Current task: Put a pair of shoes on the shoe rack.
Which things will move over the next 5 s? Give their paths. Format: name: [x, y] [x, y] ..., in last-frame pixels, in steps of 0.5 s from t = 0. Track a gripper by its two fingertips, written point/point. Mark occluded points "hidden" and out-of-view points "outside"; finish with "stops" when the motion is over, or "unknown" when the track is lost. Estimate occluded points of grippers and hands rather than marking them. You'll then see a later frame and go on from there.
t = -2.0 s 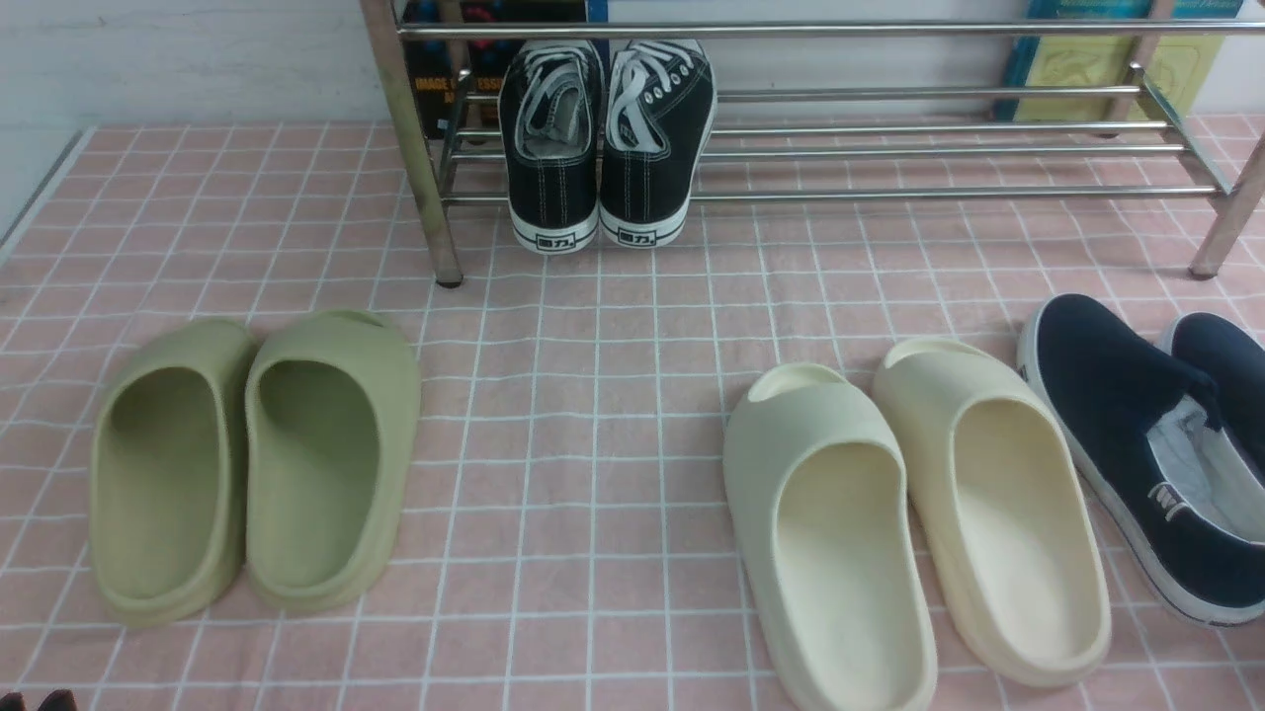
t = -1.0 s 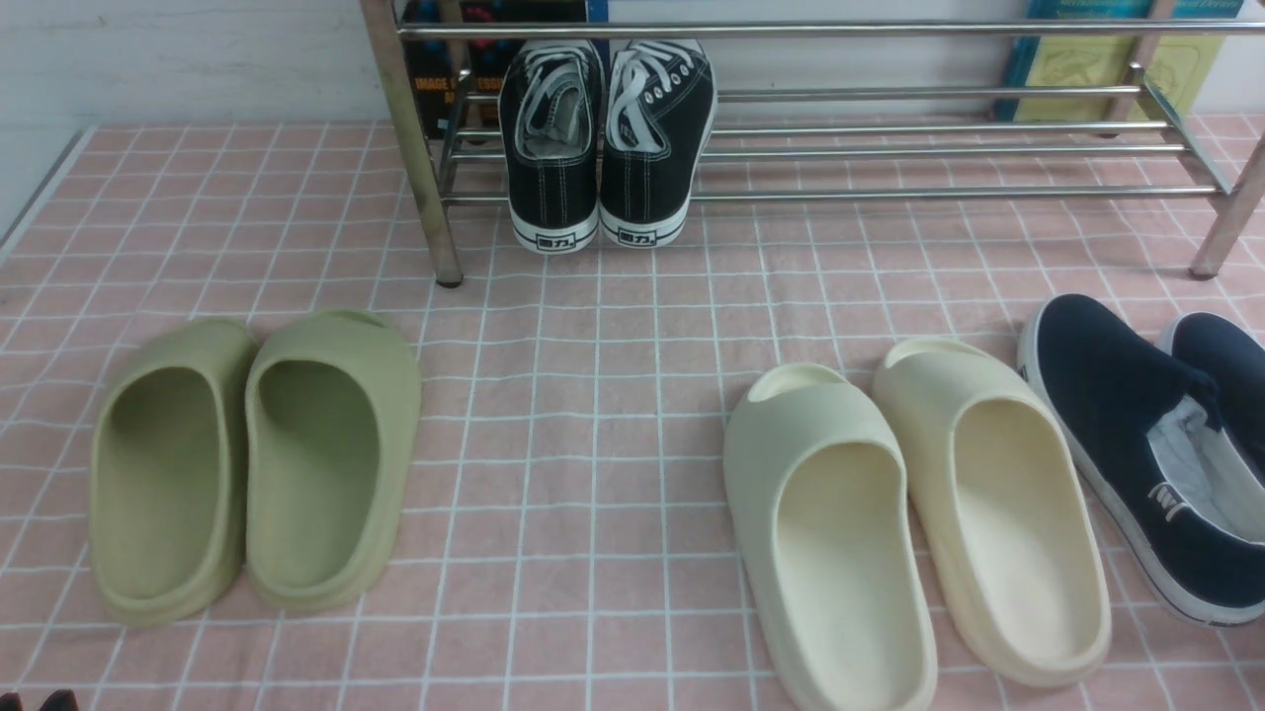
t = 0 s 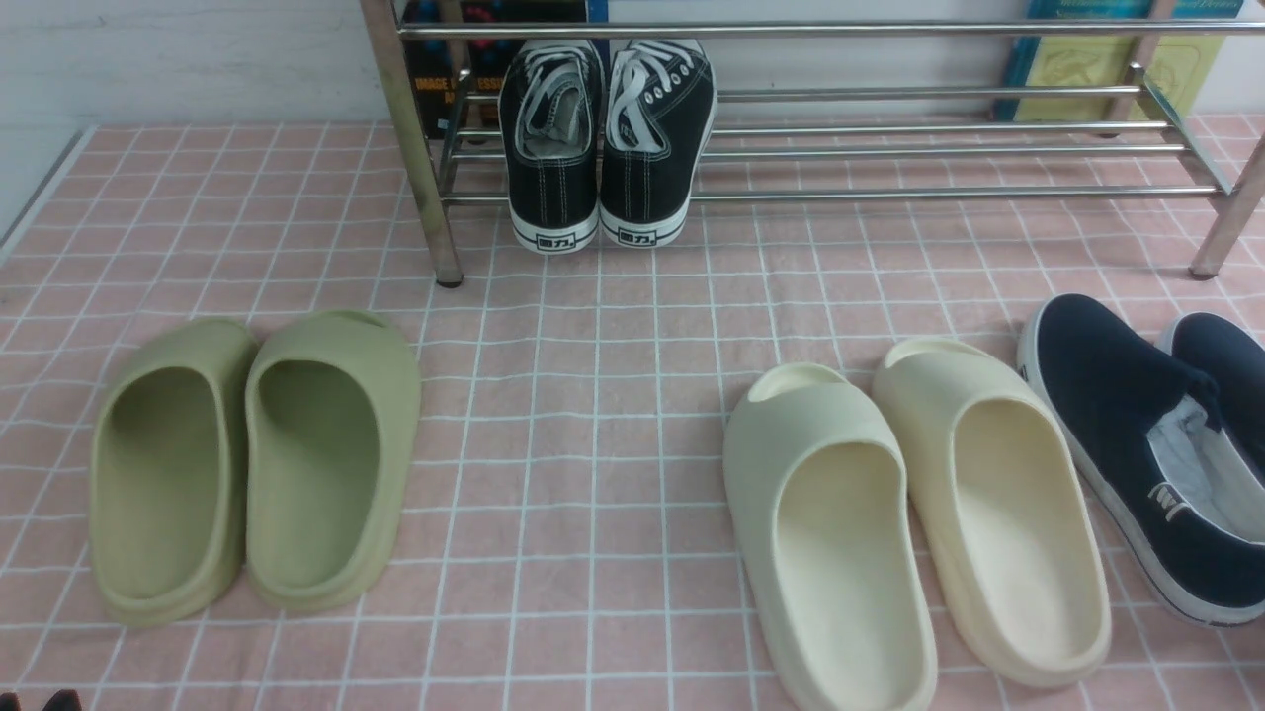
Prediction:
navy canvas shoe: [1160, 458] [1160, 458] [1160, 458] [1160, 458] [1109, 374] [1045, 269] [980, 164] [970, 147] [962, 134] stops
robot's right gripper: outside outside outside [1214, 508]/outside [1156, 516]/[1164, 513] [1106, 290]/[1114, 287] [975, 194]/[981, 192] [931, 148]/[938, 146] [973, 129]/[1022, 111] [1137, 284]/[1209, 263] outside

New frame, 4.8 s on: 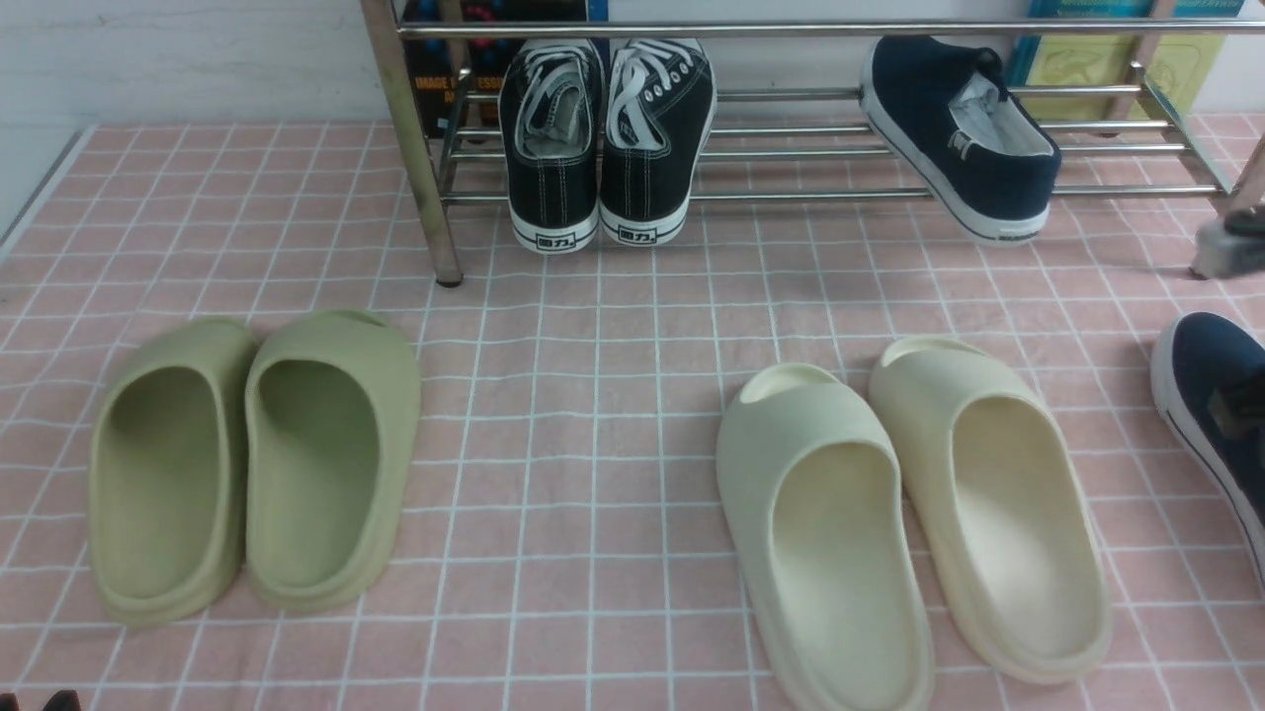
navy canvas shoe: [1241, 442] [1241, 442] [1229, 311] [1189, 223] [1131, 170] [1103, 149] [1096, 146] [1088, 142] [1079, 137] stops
robot's right gripper: outside [1258, 550]/outside outside [1207, 269]/[1211, 269] [1154, 182]/[1158, 181] [1071, 181]/[1075, 179] [1086, 170]/[1090, 169] [1066, 165]/[1082, 159] [1121, 152]/[1185, 129] [1156, 262]/[1157, 262] [1127, 198]/[1128, 198]

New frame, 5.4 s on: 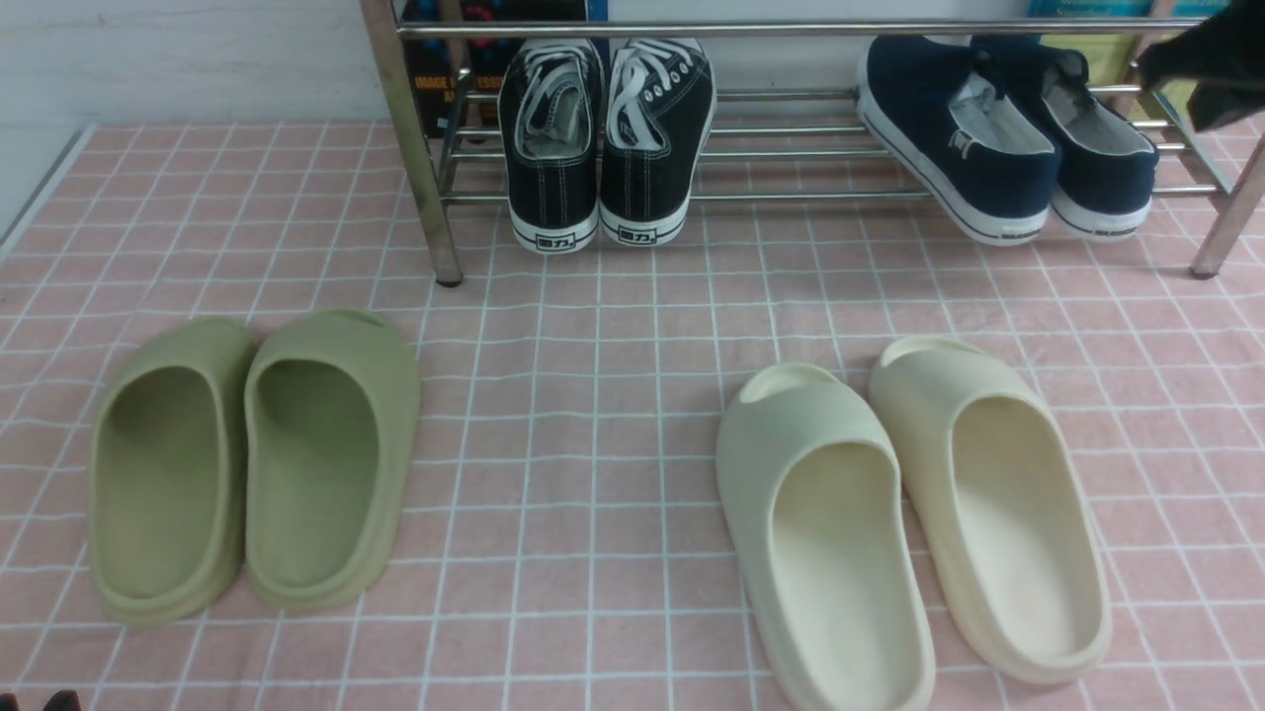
robot's right gripper: [1196, 114]/[1198, 113] outside outside outside outside outside outside stops

